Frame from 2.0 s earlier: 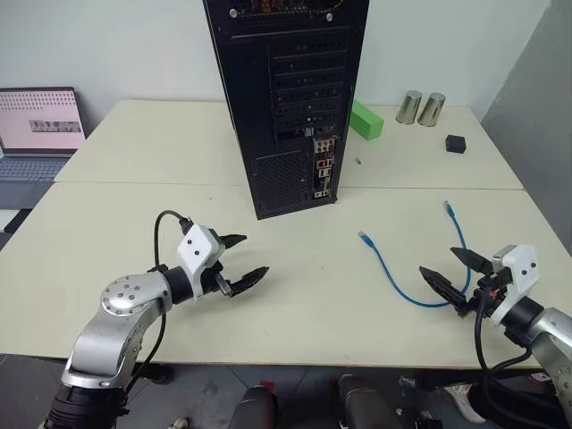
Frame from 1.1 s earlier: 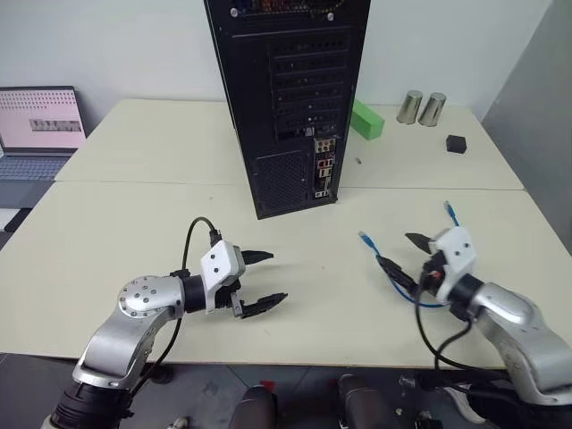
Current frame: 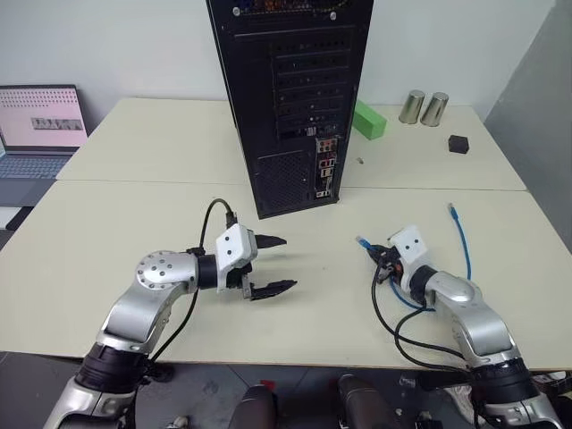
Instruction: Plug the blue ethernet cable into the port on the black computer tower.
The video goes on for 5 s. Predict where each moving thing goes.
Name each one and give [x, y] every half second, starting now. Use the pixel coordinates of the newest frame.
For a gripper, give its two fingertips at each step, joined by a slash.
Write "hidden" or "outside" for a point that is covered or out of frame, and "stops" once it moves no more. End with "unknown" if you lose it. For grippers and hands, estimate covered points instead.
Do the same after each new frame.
blue ethernet cable: [423, 267] [399, 288] [397, 289] [397, 289] [397, 288] [397, 287] [398, 288] [400, 290] [404, 284] stops
left gripper: [287, 242]/[298, 282] [313, 248]/[315, 289] [315, 264]/[314, 288] [315, 273]/[314, 281] [313, 262]/[312, 283] [313, 267]/[311, 281] [314, 271]/[313, 279] [324, 271]/[320, 281] [327, 259]/[324, 269] [326, 255]/[323, 267] [326, 253]/[324, 270]
right gripper: [372, 245]/[367, 250] [330, 275]/[328, 282] [325, 275]/[323, 282] [323, 273]/[321, 282] [324, 271]/[323, 279] [324, 271]/[323, 279] [325, 272]/[323, 285] [347, 257]/[339, 282] [338, 261]/[329, 277] [337, 263]/[329, 272] [333, 265]/[328, 272]

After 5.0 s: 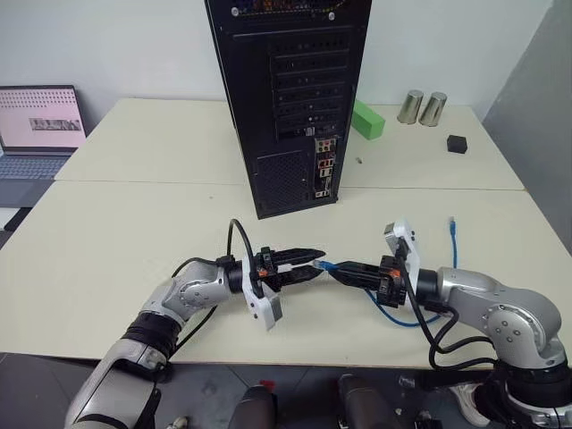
blue ethernet cable: [402, 282] [401, 260] [399, 233] [395, 231] [395, 231] [391, 229] [382, 225] [377, 223] [374, 221] [372, 220] [368, 218]
left gripper: [326, 253]/[324, 270] [286, 213]/[304, 240] [271, 189]/[298, 206] [264, 190]/[291, 208] [272, 189]/[299, 208] [274, 190]/[302, 208] [276, 189]/[305, 207] stops
right gripper: [333, 265]/[328, 272] [346, 214]/[341, 219] [338, 175]/[333, 179] [327, 173]/[323, 176] [330, 169]/[325, 173] [324, 167]/[320, 171] [315, 164]/[311, 169] [310, 163]/[306, 168] [308, 162]/[303, 166] [306, 161]/[301, 165] [302, 160]/[298, 165]

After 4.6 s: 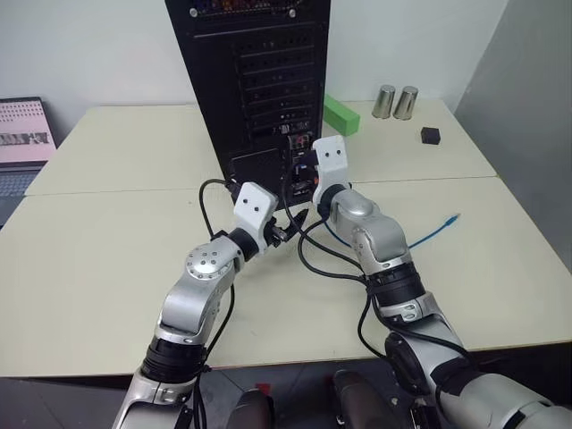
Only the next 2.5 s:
blue ethernet cable: [370, 219] [368, 218] [366, 217] [372, 219] [383, 221] [387, 224]
left gripper: [279, 190]/[308, 208] [278, 191]/[307, 209] [278, 191]/[307, 209] [262, 188]/[290, 206] [249, 189]/[276, 208] [235, 191]/[256, 211]
right gripper: [304, 161]/[299, 165] [302, 160]/[297, 164] [299, 159]/[295, 164] [314, 152]/[304, 168] [335, 157]/[316, 177] [367, 176]/[334, 197]

